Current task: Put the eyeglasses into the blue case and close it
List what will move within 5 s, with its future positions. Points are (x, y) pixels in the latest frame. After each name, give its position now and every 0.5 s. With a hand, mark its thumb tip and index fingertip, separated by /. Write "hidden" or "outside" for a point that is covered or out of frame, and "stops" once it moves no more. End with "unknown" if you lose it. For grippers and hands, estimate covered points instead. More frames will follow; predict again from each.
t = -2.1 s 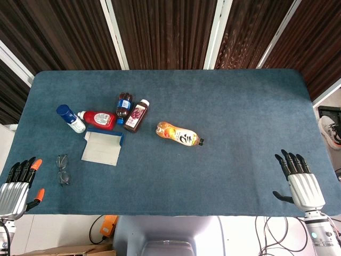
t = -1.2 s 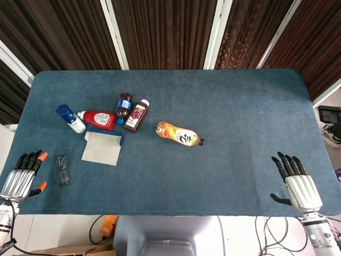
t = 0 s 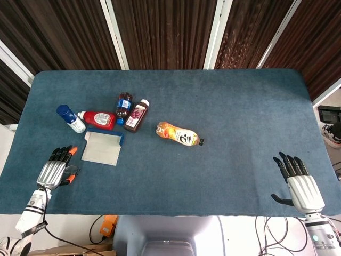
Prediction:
eyeglasses: (66, 169) (64, 169) (61, 169) (61, 167) (61, 169) (62, 167) (74, 159) (96, 150) (102, 143) (102, 141) (100, 139)
left robot hand: (74, 175)/(76, 148) (69, 175)/(71, 152) (57, 174)/(61, 159) (50, 173)/(52, 163) (57, 172)/(59, 164) (59, 169)/(60, 166) (70, 160)/(71, 157) (93, 149)/(93, 146) (100, 142)/(101, 140) (98, 140)/(100, 136) (96, 139)/(98, 132)
right robot hand: (272, 195)/(274, 157) (273, 195)/(275, 157) (273, 196)/(274, 158) (272, 197)/(273, 159) (272, 197)/(273, 159) (272, 197)/(273, 159) (271, 197)/(272, 159) (274, 196)/(276, 158) (279, 195)/(282, 156) stops

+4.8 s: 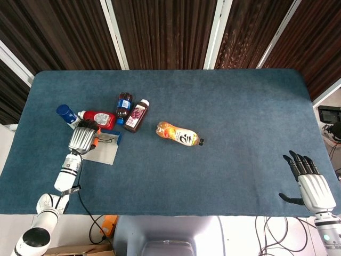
blue eyeglass case: (101, 145) (99, 142) (99, 141) (99, 141) (99, 141) (99, 141) (99, 141) (99, 140) (100, 138) (100, 136) (100, 135)
left robot hand: (97, 139)/(99, 134) (95, 140)/(98, 130) (94, 141)/(98, 126) (90, 143)/(95, 122) (81, 154)/(86, 132) (88, 160)/(90, 149) (95, 161)/(96, 152) (95, 158)/(96, 153) (97, 155)/(97, 151) (97, 152)/(96, 149) (96, 150)/(96, 148)

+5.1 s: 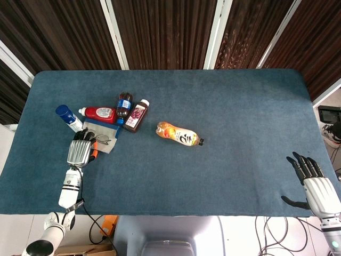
eyeglasses: (98, 137) (99, 139) (99, 143) (97, 148) (100, 145) (105, 140) (106, 135) (105, 132) hidden hidden hidden
blue eyeglass case: (100, 135) (99, 138) (98, 146) (95, 151) (98, 147) (103, 140) (105, 135) (104, 132) (103, 130) stops
left robot hand: (96, 150)/(96, 147) (92, 151)/(91, 149) (88, 159)/(88, 156) (82, 164)/(83, 161) (87, 156)/(92, 148) (94, 146)/(98, 135) (100, 136)/(101, 122) (102, 131)/(106, 116) (103, 129)/(108, 114) (105, 128)/(111, 111) (105, 127)/(111, 107)
right robot hand: (282, 197)/(287, 157) (281, 198)/(286, 158) (278, 198)/(282, 159) (277, 199)/(281, 159) (277, 198)/(281, 159) (279, 198)/(282, 159) (280, 197)/(284, 158) (282, 197)/(287, 157) (285, 196)/(291, 156) (286, 196)/(294, 156) (287, 196)/(295, 156)

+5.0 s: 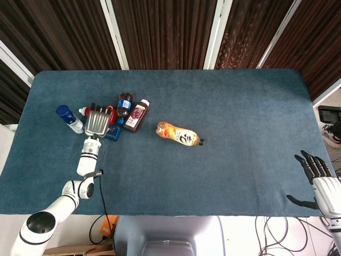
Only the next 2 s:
left robot hand: (105, 127)/(111, 107) (104, 135)/(111, 116) (108, 134)/(111, 117) (109, 137)/(113, 117) (106, 141)/(111, 119)

